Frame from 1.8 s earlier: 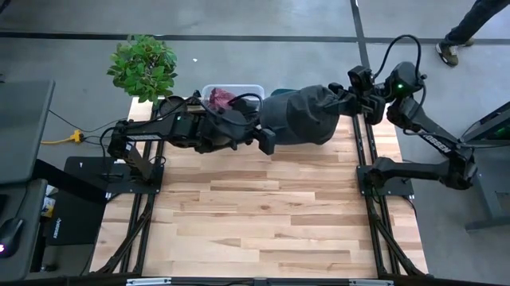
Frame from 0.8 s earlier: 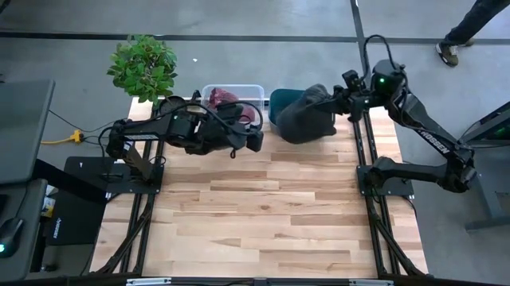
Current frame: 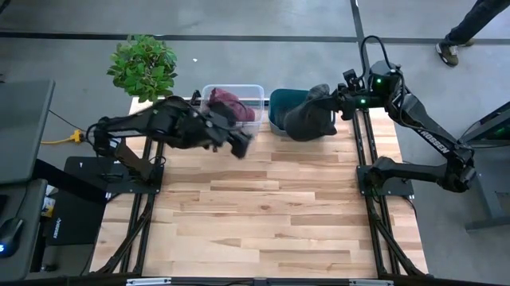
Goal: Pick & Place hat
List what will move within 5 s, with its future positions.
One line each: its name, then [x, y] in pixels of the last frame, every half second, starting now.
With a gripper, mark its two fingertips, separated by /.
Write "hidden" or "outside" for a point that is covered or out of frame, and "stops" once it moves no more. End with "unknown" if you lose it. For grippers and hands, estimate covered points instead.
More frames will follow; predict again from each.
dark grey cap: [308, 114] [308, 114] [307, 110] [304, 107] [299, 106] [297, 107] [297, 109] [297, 109] [298, 110] stops
robot's left gripper: [235, 124]/[251, 134] [255, 145]/[263, 154] [231, 139]/[232, 145] [206, 137]/[203, 142] [194, 137]/[189, 141] stops
robot's right gripper: [313, 101]/[313, 101] [313, 102]/[313, 102] [313, 97]/[313, 97] [305, 89]/[305, 89] [294, 90]/[294, 90] [289, 93]/[290, 93] [286, 98]/[286, 98] [286, 97]/[286, 97] [283, 103]/[283, 103] [299, 102]/[299, 102] [311, 108]/[312, 108]

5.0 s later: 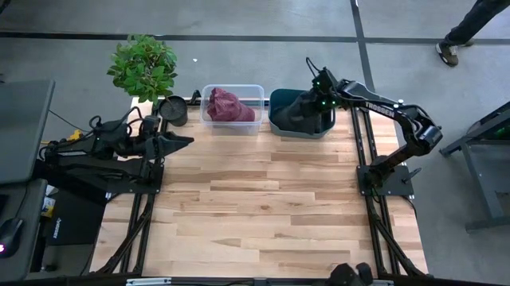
robot's right gripper: [311, 108]/[312, 108] [310, 100]/[311, 99] [305, 106]/[306, 106] [304, 109]/[308, 107] [312, 102]/[321, 100] [317, 104]/[319, 103] [310, 123]/[310, 123] [305, 135]/[305, 135] [311, 125]/[311, 125] [314, 127]/[314, 127] [309, 127]/[309, 127]

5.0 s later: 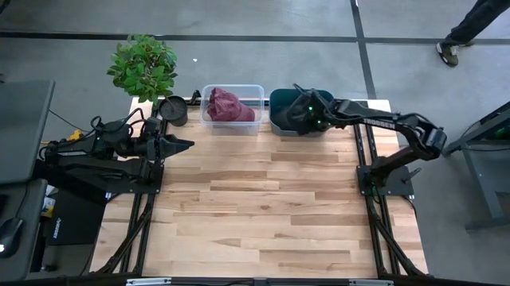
robot's left gripper: [194, 144]/[189, 147] [194, 145]/[189, 148] [194, 145]/[189, 148] [194, 145]/[189, 148] [194, 143]/[189, 145] [194, 140]/[191, 140] [195, 143]/[191, 145] [204, 156]/[194, 161] [198, 160]/[187, 166] [201, 164]/[193, 170] [202, 162]/[195, 168]
robot's right gripper: [309, 127]/[309, 127] [317, 128]/[317, 128] [279, 117]/[279, 117] [275, 116]/[275, 116] [296, 121]/[296, 120] [314, 139]/[314, 138] [332, 142]/[332, 142] [340, 143]/[340, 143] [341, 141]/[341, 140] [335, 138]/[335, 138] [332, 141]/[332, 141]

